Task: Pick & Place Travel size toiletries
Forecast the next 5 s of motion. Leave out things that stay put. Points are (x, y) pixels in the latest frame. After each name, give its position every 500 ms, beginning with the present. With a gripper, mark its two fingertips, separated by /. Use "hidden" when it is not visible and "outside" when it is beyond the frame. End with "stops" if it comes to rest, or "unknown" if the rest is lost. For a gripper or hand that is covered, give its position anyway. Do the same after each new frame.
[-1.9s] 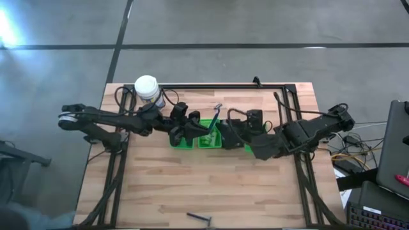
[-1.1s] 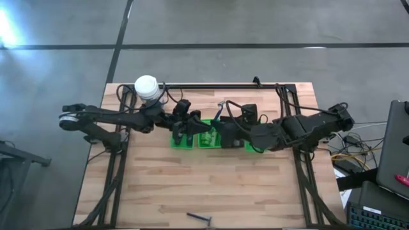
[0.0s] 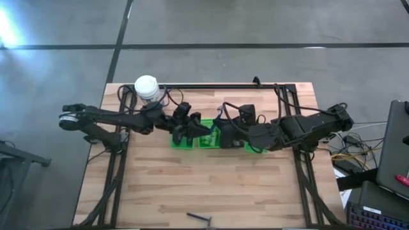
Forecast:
blue disposable razor: (216, 119) (226, 123) (240, 130) (254, 137) (257, 138) (259, 139) stops
robot's left gripper: (211, 132)/(211, 133) (214, 135)/(212, 139) (210, 152)/(209, 158) (208, 156)/(207, 164) (208, 155)/(207, 162) (208, 154)/(208, 161) (206, 158)/(204, 167) (192, 177)/(186, 188) (189, 189)/(184, 200) (191, 206)/(186, 218) (195, 209)/(191, 221)
robot's right gripper: (214, 120)/(215, 120) (224, 123)/(224, 122) (251, 135)/(252, 135) (256, 138)/(257, 138) (254, 138)/(256, 138) (253, 139)/(255, 139) (246, 137)/(254, 137) (239, 138)/(249, 134) (238, 154)/(250, 151) (231, 165)/(244, 160) (232, 161)/(244, 156)

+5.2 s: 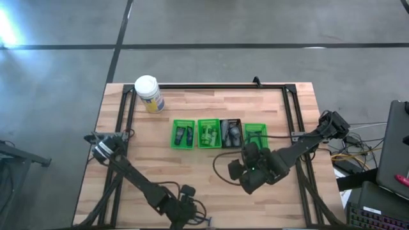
blue disposable razor: (200, 218) (202, 216) (208, 187) (215, 152) (223, 116) (227, 131) (217, 184) (198, 210) stops
robot's left gripper: (195, 208)/(192, 217) (195, 208)/(194, 209) (200, 197)/(200, 198) (207, 158)/(207, 158) (217, 118)/(217, 119) (221, 113)/(221, 113) (219, 115)/(219, 115) (197, 135)/(198, 137) (181, 158)/(183, 165) (184, 179)/(185, 189) (196, 193)/(199, 204)
robot's right gripper: (233, 161)/(244, 156) (235, 159)/(246, 155) (237, 146)/(249, 144) (245, 136)/(257, 137) (241, 127)/(253, 127) (230, 114)/(241, 113) (233, 110)/(244, 107) (245, 139)/(257, 136) (236, 161)/(247, 156) (242, 160)/(254, 153) (254, 154)/(266, 144)

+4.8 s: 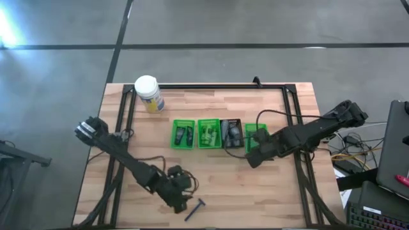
blue disposable razor: (195, 210) hidden hidden hidden (204, 200) (211, 160) (215, 135) (218, 125) (218, 121) (223, 120) (226, 121)
robot's left gripper: (190, 186)/(192, 197) (195, 200)/(199, 210) (188, 205)/(193, 215) (191, 205)/(193, 210) (198, 199)/(199, 201) (213, 164)/(214, 165) (213, 133)/(213, 134) (219, 129)/(219, 130) (219, 123)/(219, 124) (224, 124)/(224, 125) (225, 124)/(225, 125)
robot's right gripper: (251, 156)/(264, 148) (256, 150)/(266, 139) (256, 148)/(266, 136) (257, 148)/(267, 137) (258, 153)/(266, 141) (257, 143)/(264, 134) (237, 140)/(241, 128) (223, 129)/(227, 120) (220, 123)/(223, 116) stops

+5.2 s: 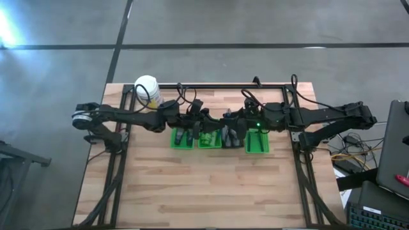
blue disposable razor: (226, 121) (232, 126) (238, 132) (247, 137) (250, 139) stops
robot's left gripper: (225, 124)/(225, 125) (225, 123)/(225, 125) (221, 128)/(223, 133) (212, 131)/(216, 139) (210, 131)/(214, 140) (203, 135)/(205, 144) (209, 113)/(209, 122) (186, 54)/(187, 63) (137, 14)/(147, 19) (139, 28)/(150, 34) (120, 57)/(132, 64)
robot's right gripper: (220, 120)/(222, 116) (221, 119)/(221, 118) (230, 117)/(231, 116) (252, 128)/(253, 128) (252, 136)/(256, 136) (245, 128)/(250, 125) (227, 120)/(229, 118) (228, 77)/(231, 75) (230, 54)/(231, 53) (225, 53)/(226, 52) (225, 50)/(227, 49)

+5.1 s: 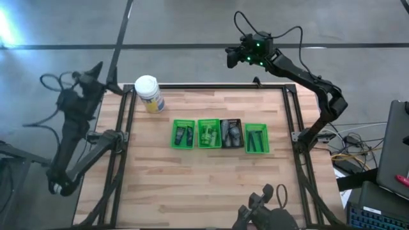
robot's left gripper: (113, 61)/(125, 66) (110, 78)/(123, 80) (102, 84)/(114, 83) (103, 92)/(115, 89) (91, 94)/(102, 88) (99, 90)/(110, 86) (117, 86)/(128, 87) stops
robot's right gripper: (225, 50)/(227, 49) (225, 50)/(228, 49) (224, 51)/(229, 49) (224, 51)/(229, 49) (225, 51)/(228, 49) (225, 51)/(228, 49) (225, 51)/(228, 50) (225, 50)/(229, 49) (228, 51)/(233, 49) (269, 51)/(275, 47) (285, 78)/(289, 73)

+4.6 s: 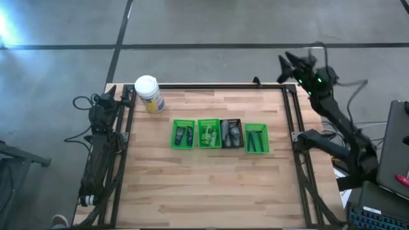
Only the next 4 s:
robot's right gripper: (277, 55)/(283, 52) (289, 80)/(294, 75) (306, 80)/(310, 80) (301, 86)/(302, 86) (300, 86)/(302, 86) stops

